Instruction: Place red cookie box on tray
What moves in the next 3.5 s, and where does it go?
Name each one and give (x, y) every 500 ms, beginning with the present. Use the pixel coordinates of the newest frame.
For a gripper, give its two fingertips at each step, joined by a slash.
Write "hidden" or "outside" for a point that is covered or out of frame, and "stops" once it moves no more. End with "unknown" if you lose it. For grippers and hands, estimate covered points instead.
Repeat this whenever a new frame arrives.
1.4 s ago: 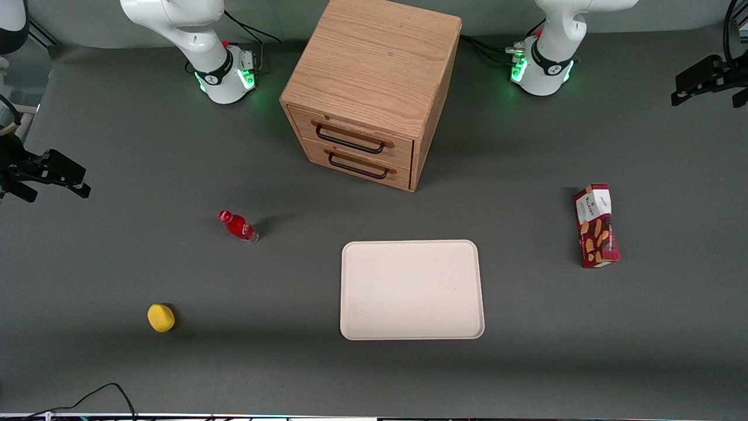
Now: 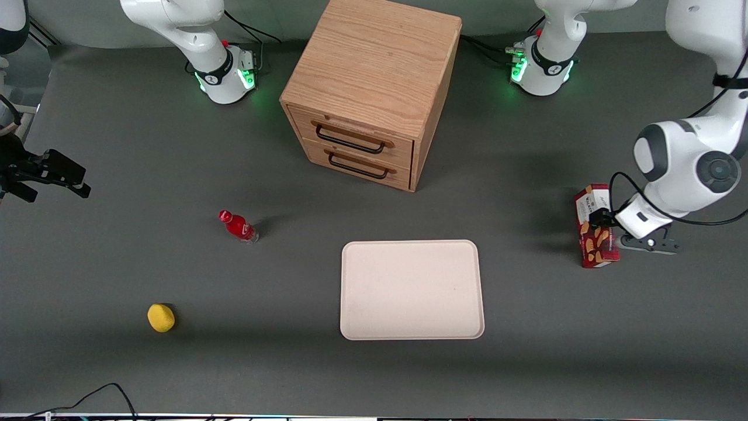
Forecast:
red cookie box: (596, 226) (596, 226) (599, 224) (545, 224) (495, 246) (470, 279) stops
gripper: (594, 227)/(628, 231) (597, 230)/(607, 231) (608, 228)/(610, 228) (629, 205)/(631, 205) (483, 262)/(485, 262) (468, 286)/(478, 286) (514, 238)/(557, 239) (638, 131)/(692, 136)

